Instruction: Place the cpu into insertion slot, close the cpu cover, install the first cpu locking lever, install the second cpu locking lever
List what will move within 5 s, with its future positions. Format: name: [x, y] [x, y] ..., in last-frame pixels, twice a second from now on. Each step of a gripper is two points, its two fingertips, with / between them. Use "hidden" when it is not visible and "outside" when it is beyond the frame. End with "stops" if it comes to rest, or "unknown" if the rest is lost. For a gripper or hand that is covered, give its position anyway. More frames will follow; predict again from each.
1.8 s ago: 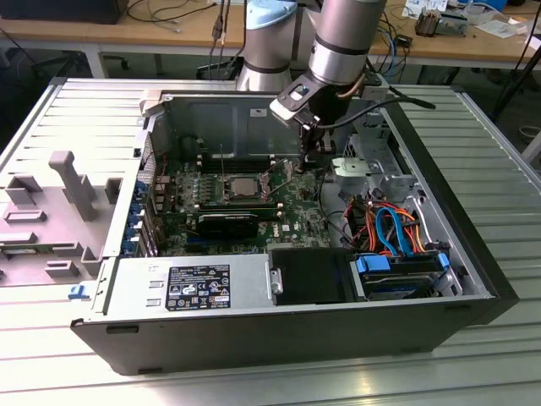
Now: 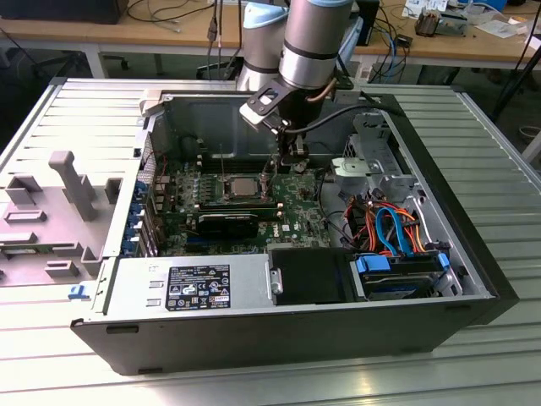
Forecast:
metal CPU socket cover: [268, 176] [264, 176] [253, 181] [245, 185] stops
gripper: [283, 171]/[283, 171] [275, 171]/[275, 171] [270, 172]/[270, 172] [268, 175]/[268, 175] [260, 179]/[260, 178] [246, 180]/[246, 180] [237, 183]/[237, 182] [237, 186]/[237, 186] stops

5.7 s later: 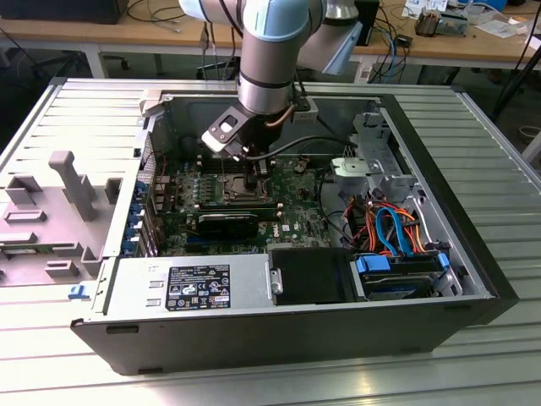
gripper: [250, 187]/[249, 186] [256, 181]/[256, 181] [258, 175]/[258, 175] stops

